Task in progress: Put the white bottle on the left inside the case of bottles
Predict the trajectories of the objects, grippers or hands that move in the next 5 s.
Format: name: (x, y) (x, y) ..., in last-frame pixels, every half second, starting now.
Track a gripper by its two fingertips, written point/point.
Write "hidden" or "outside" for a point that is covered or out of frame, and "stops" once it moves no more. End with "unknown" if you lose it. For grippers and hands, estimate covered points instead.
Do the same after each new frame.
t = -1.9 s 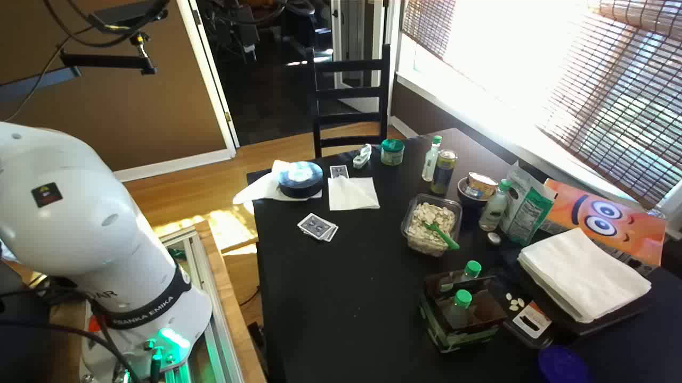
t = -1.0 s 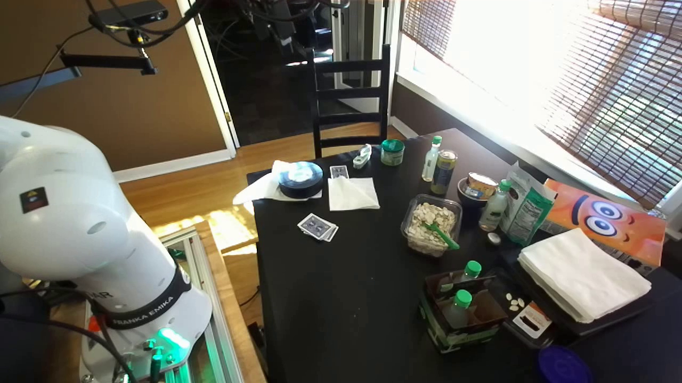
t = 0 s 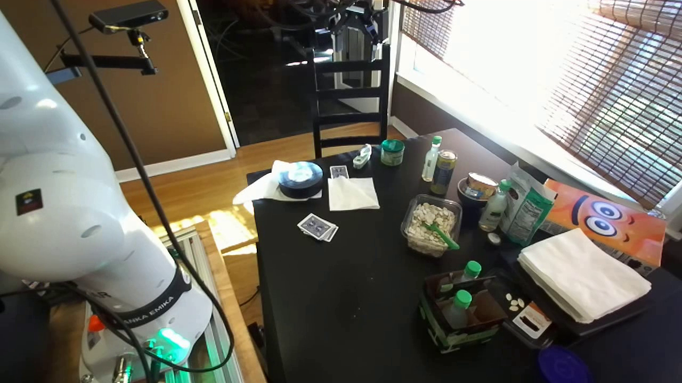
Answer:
gripper: (372, 59)/(342, 51) (375, 59)/(345, 51) (422, 86)/(391, 81) (447, 100)/(418, 95) (446, 105)/(420, 97) (452, 131)/(433, 120) (444, 138)/(426, 127) (443, 146)/(427, 135) (444, 147)/(429, 137) (442, 148)/(431, 140) (441, 147)/(434, 143)

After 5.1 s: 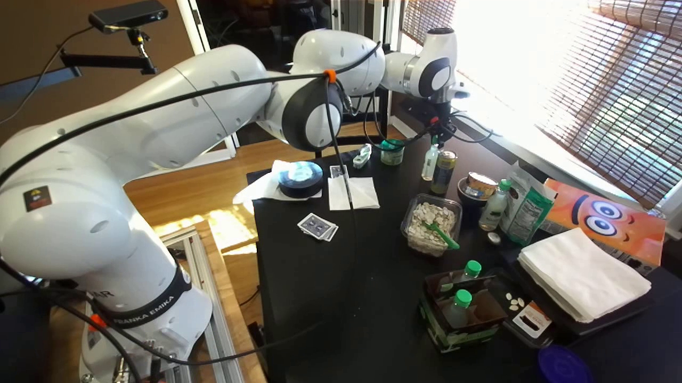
white bottle with green cap: (432, 160) (432, 151) (430, 126) (428, 106) (427, 105) (440, 104) (446, 107) (449, 112) (452, 112) (480, 110) (488, 113)
gripper: (440, 147)/(435, 143) (441, 144)/(435, 141) (440, 112)/(434, 109) (440, 87)/(435, 84) (438, 89)/(433, 85) (452, 88)/(447, 84) (457, 90)/(454, 85) (464, 95)/(462, 90) (464, 96)/(462, 91) (501, 92)/(494, 87) (526, 97)/(519, 91)

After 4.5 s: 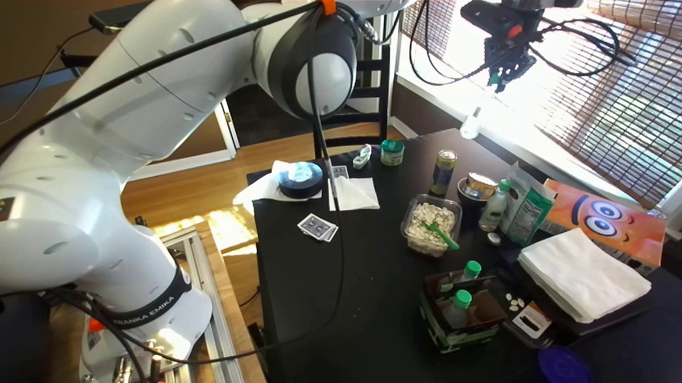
white bottle with green cap: (480, 110) (488, 113) (496, 116) (505, 121) (519, 131) (528, 144) (523, 167) (510, 188) (508, 193) (519, 199) (531, 220)
gripper: (499, 92)/(492, 87) (525, 97)/(517, 90) (525, 100)/(518, 94) (528, 105)/(521, 99) (550, 110)/(543, 103) (552, 129)/(544, 123) (547, 153)/(540, 145) (533, 179)/(529, 170) (532, 182)/(528, 173) (546, 191)/(540, 181) (558, 200)/(552, 188)

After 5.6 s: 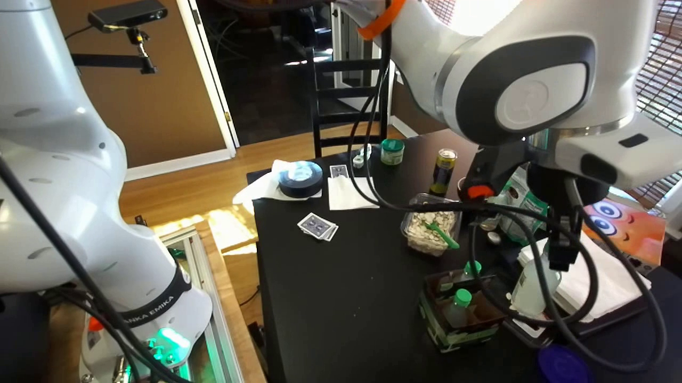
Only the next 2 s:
white bottle with green cap: (536, 282) (514, 288) (493, 273) (485, 279) (477, 284)
cloudy bottle with green cap: (465, 286) (464, 286) (461, 283) (456, 281) (450, 278)
gripper: (560, 268)/(560, 255) (532, 275)/(534, 263) (512, 262)/(514, 250) (499, 270)/(503, 258) (491, 285)/(496, 274)

